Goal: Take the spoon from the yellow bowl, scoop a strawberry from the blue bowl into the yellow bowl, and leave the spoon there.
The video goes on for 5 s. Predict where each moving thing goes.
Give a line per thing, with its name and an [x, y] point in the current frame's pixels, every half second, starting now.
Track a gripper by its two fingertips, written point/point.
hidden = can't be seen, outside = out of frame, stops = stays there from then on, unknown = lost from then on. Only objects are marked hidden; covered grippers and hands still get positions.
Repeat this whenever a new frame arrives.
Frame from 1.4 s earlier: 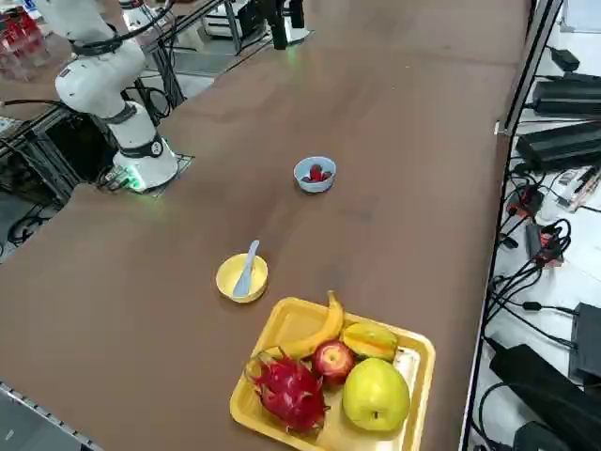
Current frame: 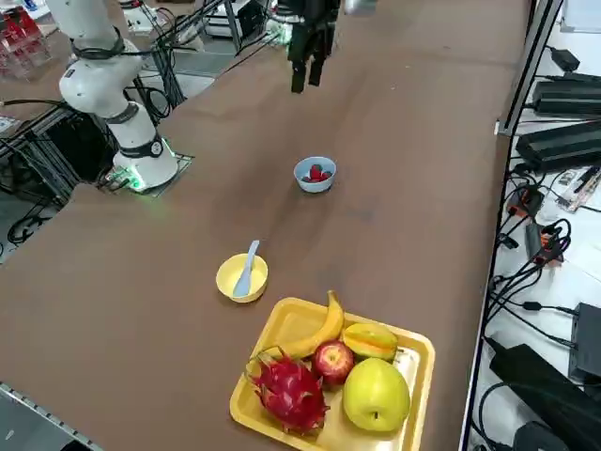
gripper: [297, 93]/[314, 88] [300, 139]/[313, 145] [288, 180]/[294, 190] [273, 202]/[280, 213] [266, 216]/[273, 227] [260, 226]/[265, 239] [254, 232]/[259, 244] [254, 235]/[260, 248] [253, 238]/[259, 251] stops

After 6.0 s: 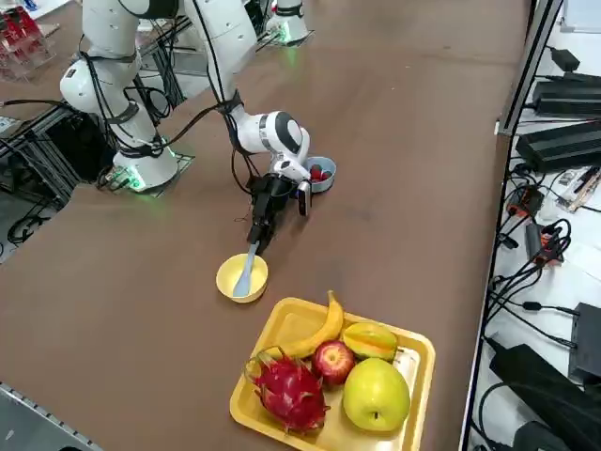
light blue spoon: [245, 273] [245, 273] [246, 273] [246, 273] [246, 273] [246, 273] [249, 272] [254, 271] [267, 233] [281, 195] [300, 162]
gripper: [251, 242]/[254, 254] [251, 243]/[254, 254] [252, 245]/[256, 255] [253, 246]/[256, 254] [253, 247]/[255, 253] [253, 248]/[255, 253] [255, 249]/[256, 251] [262, 244]/[263, 246] [277, 222]/[278, 225] [287, 178]/[288, 179] [305, 133]/[306, 134]

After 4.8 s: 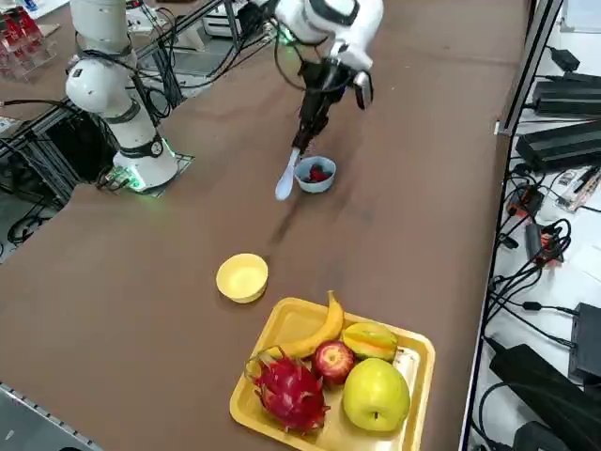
light blue spoon: [288, 177] [311, 147] [324, 134] [325, 136] [327, 139] [325, 143] [318, 149] [317, 154] stops
gripper: [297, 149]/[298, 150] [313, 123]/[314, 123] [333, 109]/[335, 108] [333, 119]/[335, 117] [328, 126]/[330, 124] [318, 132]/[321, 130] [314, 138]/[316, 136] [314, 142]/[316, 140] [316, 145]/[317, 143] stops

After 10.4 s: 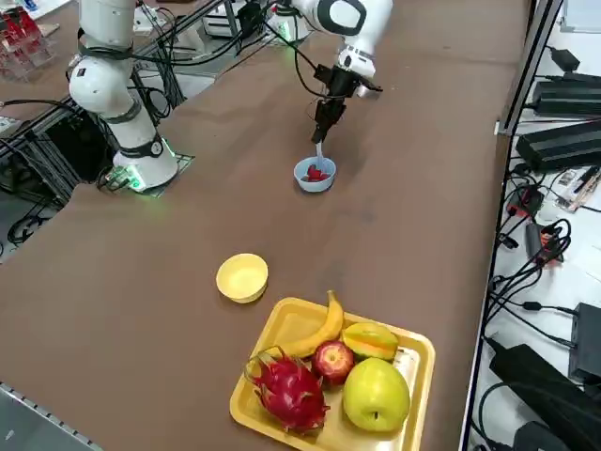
gripper: [316, 142]/[318, 142] [317, 141]/[319, 141] [318, 141]/[319, 142] [319, 148]/[320, 149] [318, 150]/[319, 150] [319, 149]/[320, 149] [320, 149]/[321, 149] [324, 150]/[324, 151] [328, 149]/[328, 150] [332, 147]/[332, 148] [332, 146]/[332, 147]

